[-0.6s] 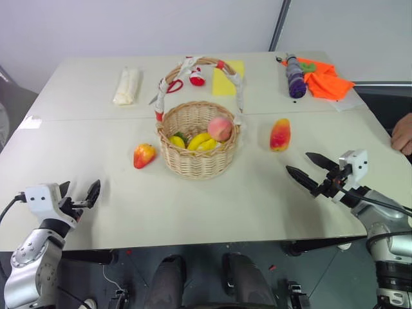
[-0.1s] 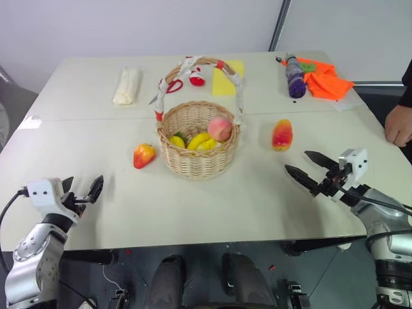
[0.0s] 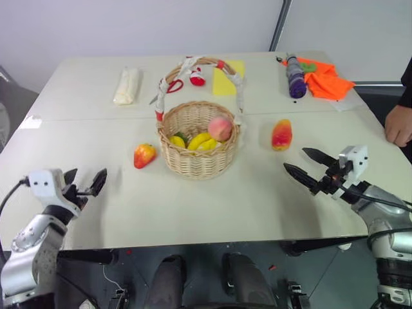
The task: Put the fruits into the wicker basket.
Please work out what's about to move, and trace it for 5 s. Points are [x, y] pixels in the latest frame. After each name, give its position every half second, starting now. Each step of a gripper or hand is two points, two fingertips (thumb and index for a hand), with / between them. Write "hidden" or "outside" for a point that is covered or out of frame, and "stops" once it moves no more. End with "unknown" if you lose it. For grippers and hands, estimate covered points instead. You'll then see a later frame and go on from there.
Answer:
small red-yellow mango: [144, 156] [138, 156] [131, 156] [140, 149] [201, 123] [220, 131] [220, 131] [219, 131] [218, 131] hidden [217, 130]
long red-yellow mango: [282, 135] [281, 134] [280, 134] [280, 134] [283, 134] [280, 134] [280, 132] [278, 133] [250, 142] [189, 120] [181, 128]
left gripper: [77, 168]/[106, 168] [91, 162]/[117, 165] [105, 156]/[128, 162] [130, 143]/[151, 153] [188, 116]/[207, 135] [194, 135]/[209, 161] [198, 138]/[213, 166] [188, 137]/[204, 165] [152, 136]/[169, 159] [153, 134]/[171, 158] [154, 133]/[173, 157]
right gripper: [283, 163]/[302, 148] [263, 171]/[278, 148] [244, 179]/[255, 147] [233, 179]/[243, 143] [257, 147]/[274, 126] [269, 130]/[288, 120] [270, 136]/[281, 120] [272, 139]/[282, 122] [249, 155]/[264, 137] [197, 133]/[214, 114] [230, 133]/[248, 109]
human hand: [386, 129]/[389, 142] [385, 126]/[387, 138] [384, 122]/[386, 134] [383, 117]/[386, 128] [378, 102]/[382, 113] [357, 92]/[359, 102] [356, 92]/[358, 101] [354, 89]/[356, 98] [349, 87]/[352, 96] [350, 87]/[352, 96] [345, 86]/[348, 95]

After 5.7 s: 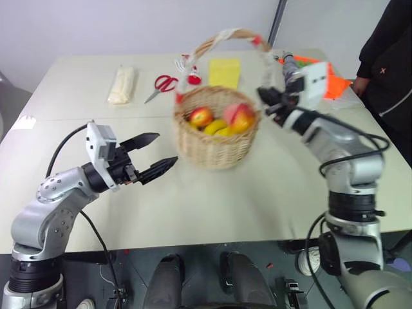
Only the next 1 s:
small red-yellow mango: [243, 118] [288, 108] [316, 109]
long red-yellow mango: [201, 117] [251, 101] [286, 100]
wicker basket: [220, 109] [269, 96] [300, 96]
pink peach: [235, 115] [282, 105] [312, 108]
yellow bananas: [220, 130] [264, 116] [292, 114]
yellow lemon: [192, 127] [239, 109] [272, 103]
right gripper: [257, 89]/[269, 88] [298, 97]/[316, 90] [316, 117]/[345, 106]

